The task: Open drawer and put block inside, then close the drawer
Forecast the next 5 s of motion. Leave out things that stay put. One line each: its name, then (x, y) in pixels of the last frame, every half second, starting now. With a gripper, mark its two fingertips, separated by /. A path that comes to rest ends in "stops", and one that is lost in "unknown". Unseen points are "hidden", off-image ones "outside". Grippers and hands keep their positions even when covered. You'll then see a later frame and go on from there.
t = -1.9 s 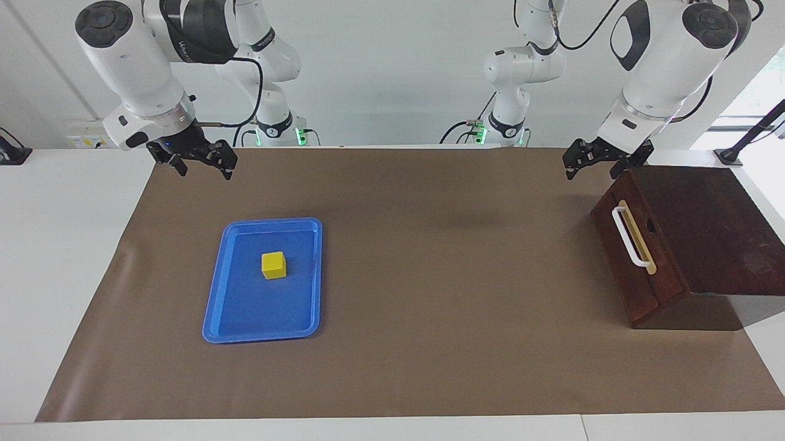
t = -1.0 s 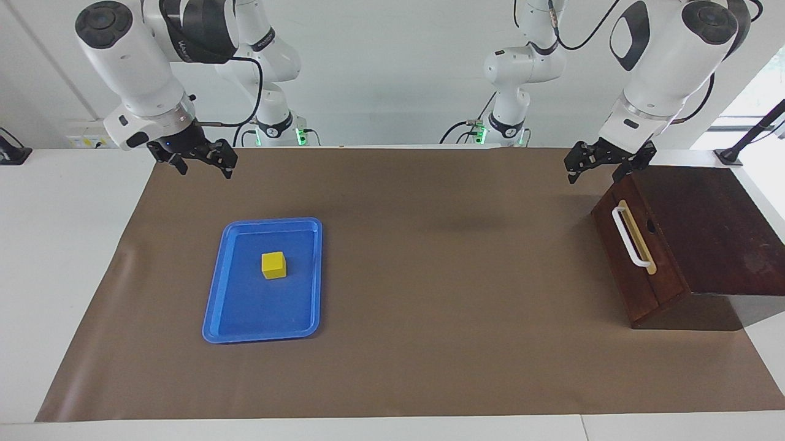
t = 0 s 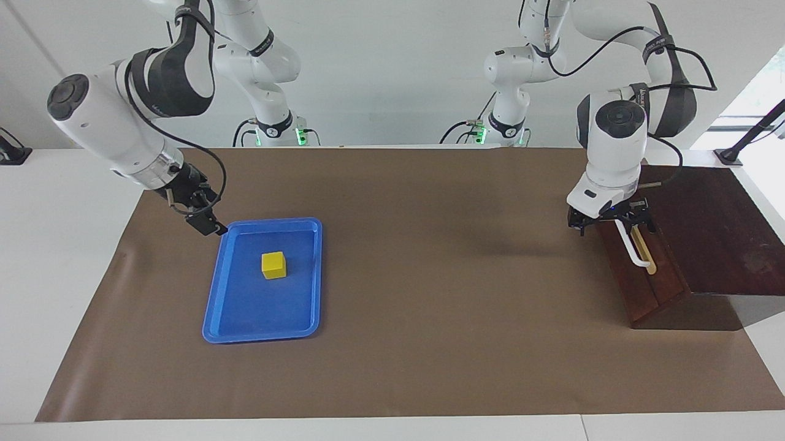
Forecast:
yellow block: (273, 265) (273, 265) (273, 265) (273, 265) (273, 265) (273, 265) (273, 265) (273, 265) (273, 262) (285, 255) (341, 241)
wooden drawer with white handle: (682, 243) (682, 243) (682, 243) (679, 243) (676, 243) (675, 243) (675, 243) (675, 243) (657, 243) (634, 243) (622, 243)
robot's left gripper: (585, 233)/(627, 230) (593, 236)/(635, 234) (592, 241)/(633, 240) (588, 248)/(628, 244) (556, 260)/(593, 254) (568, 255)/(607, 248) (588, 257)/(628, 250) (591, 261)/(630, 256) (573, 268)/(611, 261) (546, 270)/(583, 263) (532, 271)/(569, 264)
robot's right gripper: (218, 203)/(223, 233) (234, 222)/(228, 254) (252, 240)/(247, 270) (261, 250)/(257, 280) (262, 252)/(259, 281) (268, 251)/(267, 280) (270, 259)/(270, 275) (270, 259)/(270, 275) (269, 258)/(269, 275) (279, 247)/(279, 267) (335, 233)/(336, 253)

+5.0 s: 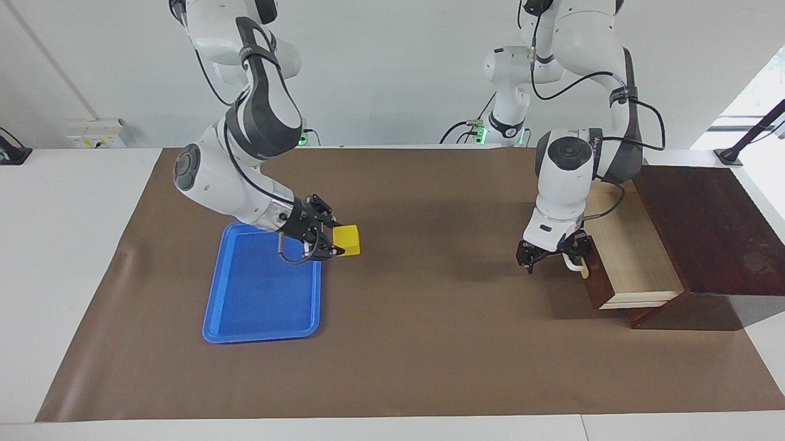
yellow block: (346, 240) (398, 227) (428, 220) (438, 213) (437, 213) (438, 214) (438, 214) (436, 214) (435, 214) (453, 216) (562, 205)
robot's left gripper: (532, 271)/(569, 264) (539, 266)/(576, 257) (540, 256)/(575, 244) (526, 251)/(542, 224) (488, 242)/(484, 209) (464, 230)/(458, 199) (448, 232)/(442, 202) (445, 228)/(441, 210) (444, 228)/(440, 210) (459, 231)/(454, 213) (581, 215)/(573, 196)
robot's right gripper: (341, 231)/(341, 252) (395, 218)/(395, 239) (423, 212)/(423, 232) (431, 205)/(433, 224) (430, 204)/(433, 223) (430, 205)/(433, 224) (430, 206)/(433, 225) (430, 205)/(433, 224) (429, 205)/(432, 225) (402, 210)/(403, 243) (292, 221)/(300, 254)

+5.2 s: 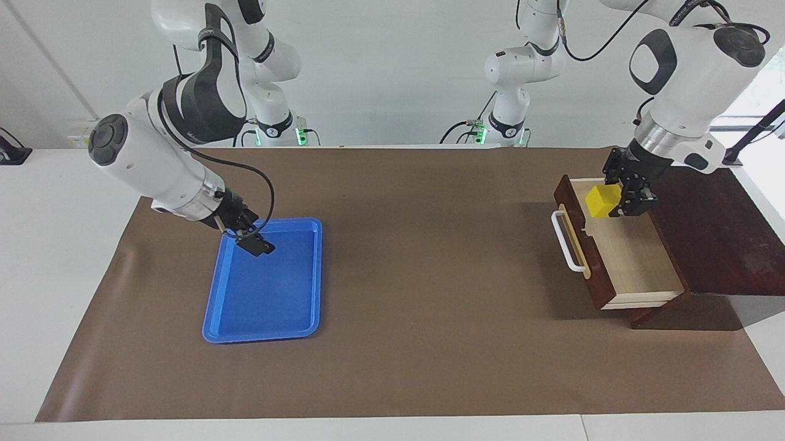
yellow block: (602, 201) (614, 216) (612, 226) (604, 231) (605, 232) (609, 232) (630, 232) hidden hidden hidden hidden
wooden drawer with white handle: (621, 243) (621, 243) (621, 243) (621, 243) (621, 243) (624, 242) (645, 241) (672, 242) (682, 243) stops
robot's left gripper: (613, 215)/(603, 196) (626, 229)/(617, 211) (620, 239)/(611, 222) (620, 243)/(608, 219) (591, 238)/(578, 207) (580, 245)/(568, 215) (610, 244)/(596, 214) (640, 239)/(625, 210) (649, 235)/(637, 206) (608, 197)/(619, 170) (570, 174)/(602, 161)
robot's right gripper: (258, 221)/(272, 250) (196, 201)/(230, 215) (190, 180)/(231, 185) (185, 181)/(227, 184) stops

